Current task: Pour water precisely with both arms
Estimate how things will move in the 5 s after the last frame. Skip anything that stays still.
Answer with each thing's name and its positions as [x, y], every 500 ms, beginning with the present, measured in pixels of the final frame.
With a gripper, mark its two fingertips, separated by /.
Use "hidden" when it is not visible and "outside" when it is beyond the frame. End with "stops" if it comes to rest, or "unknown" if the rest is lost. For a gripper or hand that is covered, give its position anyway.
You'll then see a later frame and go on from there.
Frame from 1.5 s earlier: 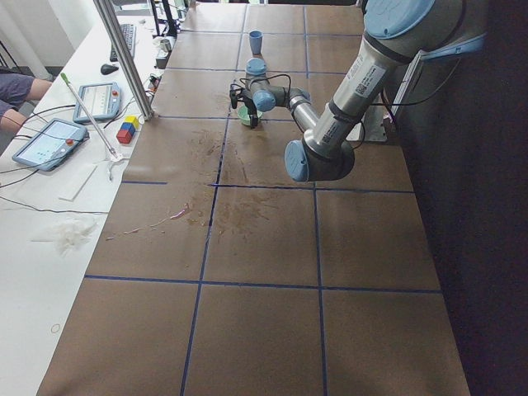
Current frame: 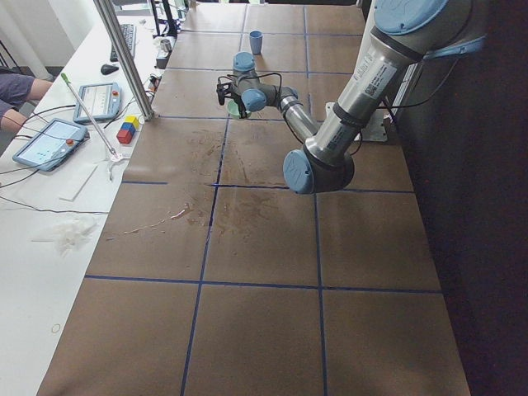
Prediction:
light green bowl: [238, 107] hidden hidden hidden hidden hidden hidden hidden hidden hidden [243, 224]
robot's left gripper: [242, 119]/[242, 118] [234, 141]/[234, 140] [234, 182]/[234, 181] [242, 217]/[242, 216] [243, 228]/[243, 227] [244, 231]/[244, 230] [243, 233]/[243, 233] [241, 238]/[242, 231] [236, 241]/[239, 221] [226, 255]/[232, 231] [221, 269]/[230, 244]

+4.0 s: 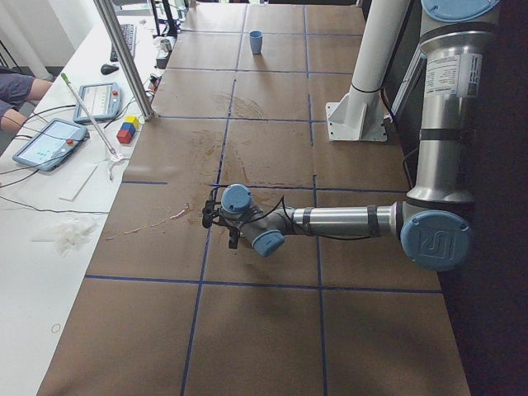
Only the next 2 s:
robot's left gripper: [235, 242]/[238, 221] [225, 257]/[232, 232] [221, 270]/[230, 244] [226, 282]/[235, 253] [231, 286]/[239, 257]

